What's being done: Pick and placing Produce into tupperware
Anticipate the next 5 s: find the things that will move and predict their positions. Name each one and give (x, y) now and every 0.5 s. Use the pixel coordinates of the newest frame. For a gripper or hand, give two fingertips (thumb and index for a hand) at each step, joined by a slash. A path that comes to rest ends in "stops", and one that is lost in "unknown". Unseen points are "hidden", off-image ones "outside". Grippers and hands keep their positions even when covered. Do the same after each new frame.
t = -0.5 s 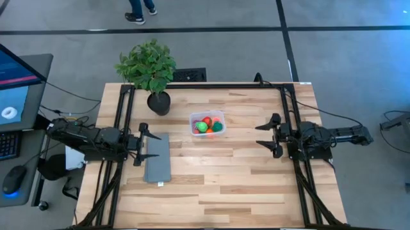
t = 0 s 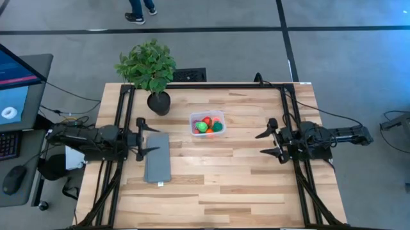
robot's right gripper: (260, 151)/(255, 137) (260, 151)/(255, 138) (260, 152)/(255, 138) (259, 151)/(255, 137) (260, 152)/(255, 138) (263, 162)/(256, 148) (263, 159)/(256, 145) (263, 156)/(256, 142) (254, 146)/(252, 133) (252, 138)/(253, 125) (256, 139)/(256, 125)

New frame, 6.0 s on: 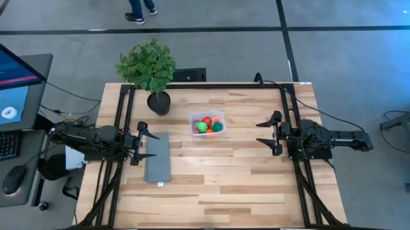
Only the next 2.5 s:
human hand: outside outside (1, 184)/(15, 170) (1, 184)/(12, 172) (0, 184)/(8, 174) (0, 185)/(7, 174)

